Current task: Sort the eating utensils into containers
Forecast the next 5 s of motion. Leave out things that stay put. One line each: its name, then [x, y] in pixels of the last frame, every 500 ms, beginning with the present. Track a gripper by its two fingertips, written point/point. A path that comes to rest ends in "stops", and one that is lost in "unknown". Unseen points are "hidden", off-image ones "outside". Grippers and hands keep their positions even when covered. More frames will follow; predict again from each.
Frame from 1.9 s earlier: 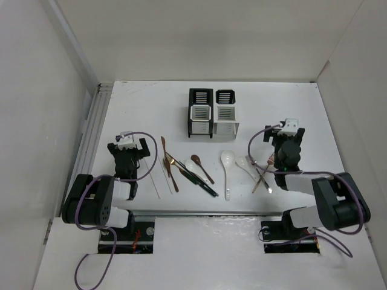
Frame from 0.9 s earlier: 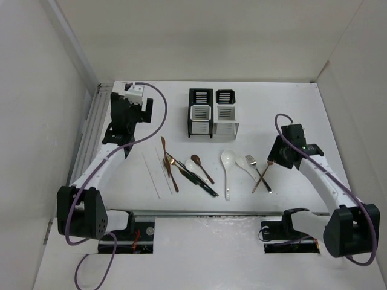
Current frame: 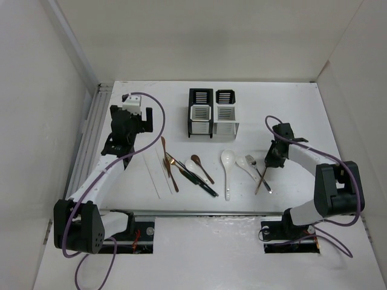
copper fork: [264, 172] [272, 130] [258, 75] [235, 73] [229, 84] [229, 88] stops
robot's left gripper: [125, 115]/[149, 117] [125, 115]/[149, 117] [126, 112]/[149, 115] [126, 109]/[149, 110] [128, 111]/[151, 111] [130, 117]/[152, 117] [132, 121]/[154, 121] [130, 123]/[152, 122] [128, 125]/[151, 124] stops
robot's right gripper: [267, 165]/[267, 165] [277, 141]/[277, 141] [262, 61]/[262, 61] [231, 69]/[231, 69] [224, 90]/[232, 89] [239, 78]/[256, 76] [256, 164]/[265, 164] [257, 167]/[263, 168] [252, 167]/[258, 166] [247, 168]/[252, 168] [248, 164]/[251, 164]

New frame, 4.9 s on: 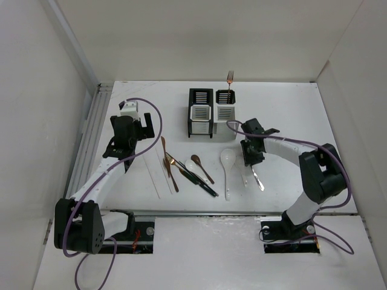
silver fork: [253, 171] [252, 167] [241, 122] [229, 78] [227, 86] [224, 89] [221, 91] [218, 92] stops
small white spoon: [241, 169] [241, 169] [241, 169] [241, 169] [241, 169] [241, 169] [241, 169] [241, 169] [241, 169] [241, 157] [239, 110]
robot's left gripper: [128, 126]/[150, 125] [127, 126]/[150, 124] [128, 126]/[150, 125] [128, 123]/[151, 121] [128, 124]/[150, 121] [128, 123]/[150, 121] [142, 131]/[157, 131] [162, 134]/[177, 137] [160, 138]/[176, 143] [157, 139]/[173, 144] [151, 140]/[167, 143]
robot's right gripper: [247, 164]/[251, 164] [252, 161]/[252, 161] [260, 73]/[260, 73] [229, 74]/[229, 74] [226, 80]/[226, 80] [225, 88]/[238, 87] [229, 116]/[245, 114] [239, 168]/[251, 168] [237, 173]/[242, 173] [243, 166]/[244, 166] [235, 100]/[236, 100]

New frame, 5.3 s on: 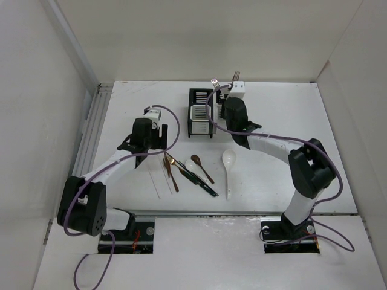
small white spoon: [224, 101] hidden hidden [223, 114] stops
large white spoon: [227, 171] [227, 171] [227, 171] [227, 171] [227, 171] [222, 170] [225, 162] [235, 93] [237, 86] [235, 96] [234, 105]
robot's left gripper: [149, 137]/[165, 139] [149, 137]/[165, 139] [149, 137]/[165, 139] [152, 134]/[169, 138] [151, 139]/[168, 142] [150, 140]/[167, 143] [149, 142]/[166, 145] [145, 143]/[162, 146] [138, 142]/[155, 142] [139, 139]/[156, 139] [139, 143]/[155, 142]
robot's right gripper: [226, 103]/[227, 103] [225, 105]/[226, 105] [221, 107]/[232, 109] [221, 104]/[238, 105] [221, 176]/[237, 174] [221, 177]/[226, 177] [226, 171]/[227, 171] [233, 92]/[234, 92] [229, 86]/[231, 86] [230, 104]/[231, 104] [225, 100]/[238, 103]

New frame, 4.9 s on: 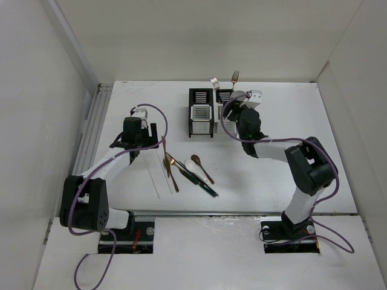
white chopstick: [151, 176] [151, 176] [151, 176] [153, 175] [152, 152] [171, 81] [187, 70] [198, 79] [200, 86] stops
robot's left gripper: [140, 141]/[156, 141] [139, 150]/[151, 147] [145, 172]/[155, 169] [152, 172]/[154, 171] [151, 153]/[152, 153] [166, 71]/[168, 71] [194, 69]/[195, 69] [195, 81]/[201, 82] [174, 76]/[187, 75] [109, 112]/[127, 107] [98, 130]/[115, 122]
robot's right gripper: [225, 102]/[237, 104] [221, 102]/[239, 105] [238, 126]/[254, 129] [240, 129]/[258, 131] [250, 124]/[267, 126] [244, 122]/[262, 123] [245, 118]/[262, 119] [253, 115]/[273, 117] [234, 125]/[253, 120] [202, 156]/[211, 149] [199, 170]/[206, 165]

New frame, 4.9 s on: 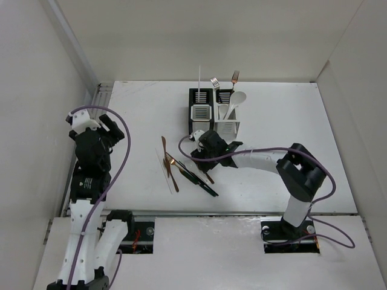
brown wooden spoon: [202, 168] [202, 167] [207, 153] [217, 120] [225, 91] [223, 100] [222, 107] [222, 116] stops
robot's left gripper: [97, 130]/[114, 122] [101, 130]/[117, 122] [102, 130]/[118, 122] [119, 120]/[133, 116] [128, 108]/[141, 106] [128, 108]/[141, 105] [129, 107]/[143, 104] [128, 106]/[142, 104] [117, 122]/[134, 118] [112, 136]/[129, 132] [114, 137]/[131, 133]
robot's right gripper: [199, 168]/[206, 162] [200, 165]/[201, 165] [205, 154]/[205, 154] [225, 87]/[225, 87] [224, 92]/[224, 92] [222, 101]/[222, 101] [218, 108]/[230, 104] [226, 98]/[241, 95] [196, 146]/[205, 138] [198, 178]/[203, 174] [196, 176]/[200, 173]

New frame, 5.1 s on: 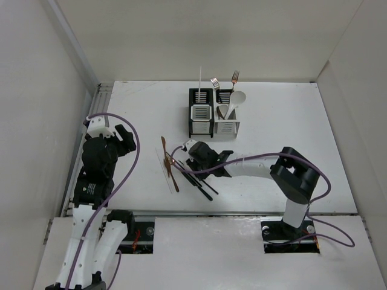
small white spoon: hidden hidden hidden hidden [194, 166] [193, 156] [201, 131] [223, 100] [227, 98] [223, 107] [221, 112]
robot's left gripper: [114, 137]/[131, 133] [114, 137]/[131, 133] [114, 137]/[131, 133] [114, 137]/[131, 133] [114, 137]/[131, 133] [114, 137]/[131, 133] [115, 135]/[132, 131] [122, 117]/[138, 114] [124, 115]/[139, 112] stops
robot's right gripper: [196, 175]/[199, 173] [196, 176]/[200, 172] [197, 176]/[200, 173] [198, 173]/[202, 169] [197, 173]/[202, 168] [197, 169]/[198, 168] [205, 116]/[207, 115] [228, 92]/[230, 92] [227, 101]/[229, 101] [227, 107]/[233, 107] [223, 102]/[236, 101]

